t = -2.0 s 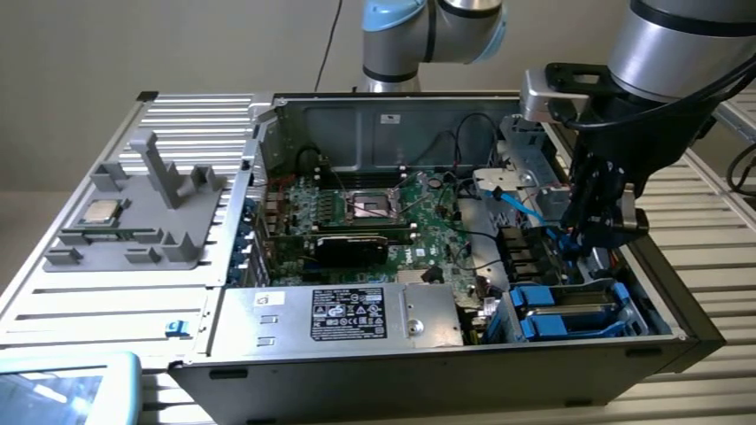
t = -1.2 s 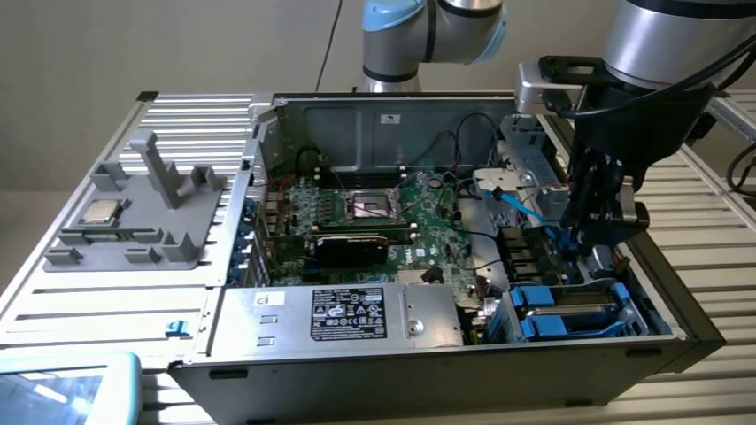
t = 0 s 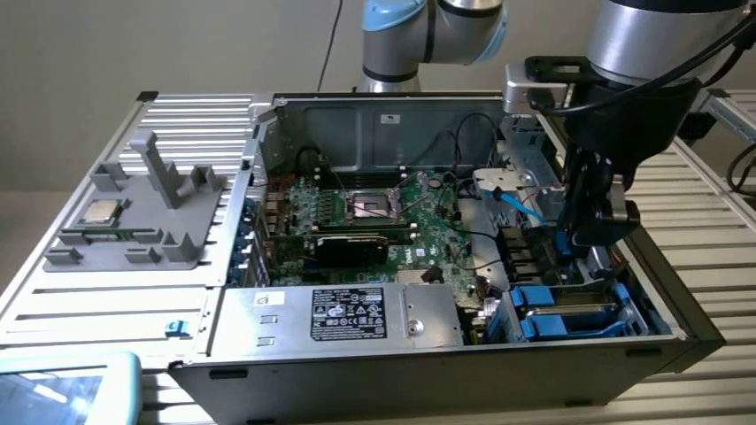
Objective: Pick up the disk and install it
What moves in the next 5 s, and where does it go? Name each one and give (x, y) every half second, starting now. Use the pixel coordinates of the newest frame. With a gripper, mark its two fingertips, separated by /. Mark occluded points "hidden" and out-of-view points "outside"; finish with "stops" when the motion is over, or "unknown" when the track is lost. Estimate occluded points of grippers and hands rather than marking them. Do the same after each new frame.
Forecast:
gripper: (569, 230)/(574, 251) (568, 234)/(572, 254) (568, 237)/(571, 257) (568, 238)/(571, 259) (567, 238)/(570, 258) (567, 234)/(571, 261) (574, 225)/(578, 251) (585, 210)/(590, 237) (603, 203)/(610, 231) stops

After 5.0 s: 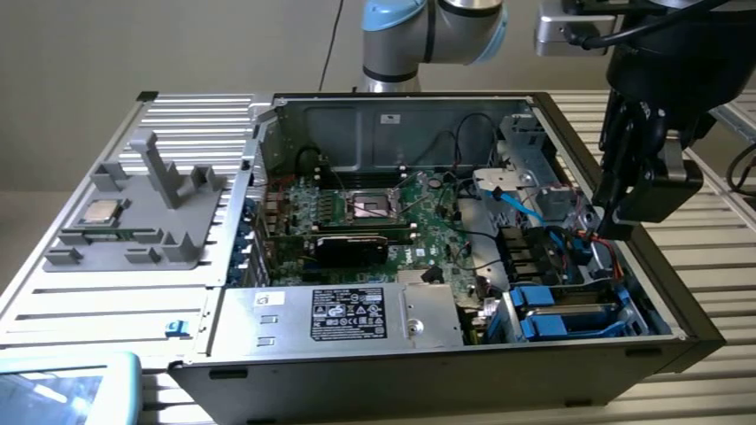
gripper: (606, 205)/(613, 234) (606, 205)/(613, 234) (606, 205)/(613, 233) (607, 206)/(614, 235) (612, 215)/(620, 245) (613, 219)/(621, 251) (615, 223)/(622, 256) (614, 226)/(622, 260) (611, 225)/(623, 259) stops

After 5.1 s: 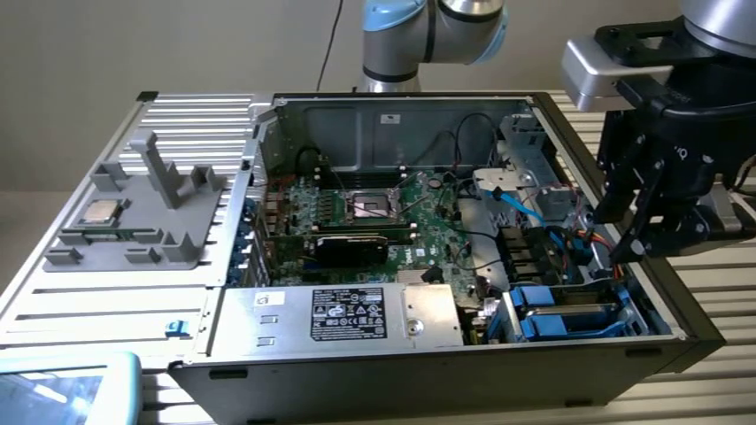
gripper: (607, 221)/(625, 256) (610, 227)/(628, 262) (612, 232)/(630, 269) (612, 235)/(629, 272) (611, 236)/(629, 273) (610, 238)/(629, 275) (610, 238)/(630, 275) (608, 238)/(630, 275) (606, 239)/(630, 275) (604, 239)/(630, 275) (608, 246)/(635, 283)

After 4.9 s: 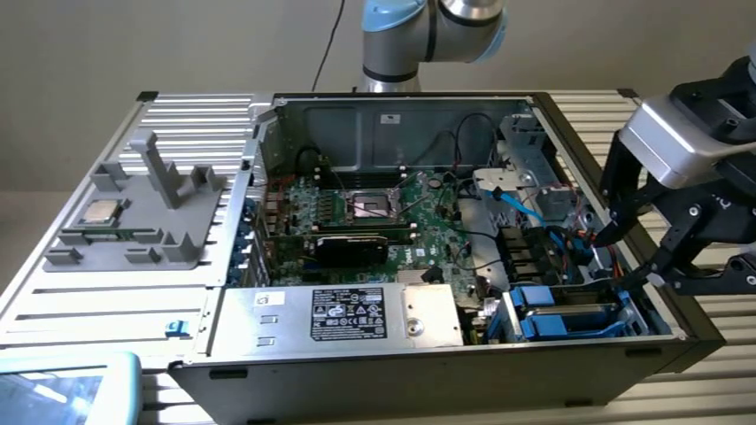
gripper: (606, 244)/(633, 280) (610, 250)/(636, 287) (608, 254)/(634, 292) (606, 260)/(632, 298) (605, 262)/(631, 300) (605, 261)/(630, 299) (605, 262)/(629, 300) (604, 255)/(626, 293) (608, 261)/(630, 301) stops

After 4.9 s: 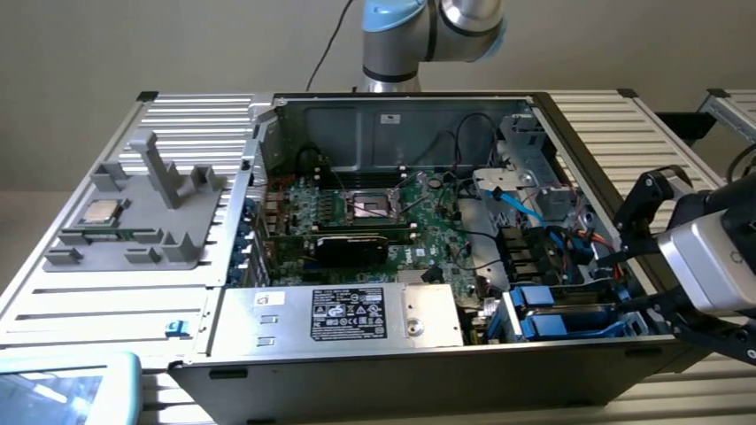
gripper: (611, 262)/(632, 302) (609, 261)/(629, 300) (606, 260)/(625, 299) (602, 261)/(620, 299) (600, 260)/(618, 298) stops

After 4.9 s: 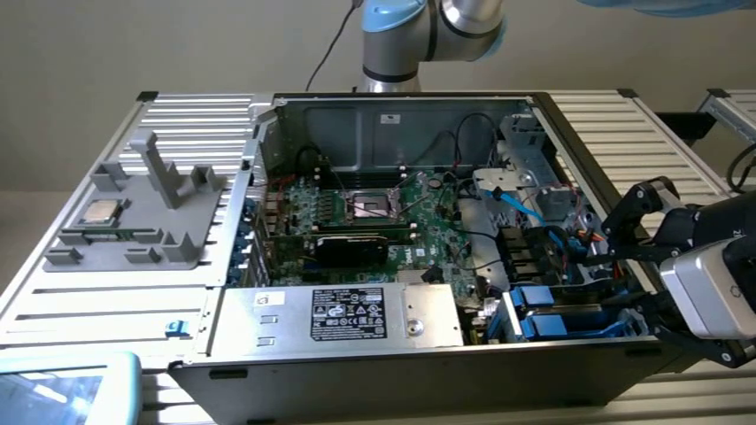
gripper: (595, 261)/(614, 298) (595, 261)/(614, 299) (600, 270)/(610, 290) (603, 277)/(606, 283) (603, 275)/(606, 281) (604, 268)/(608, 274) (606, 267)/(609, 273) (607, 271)/(611, 277) stops

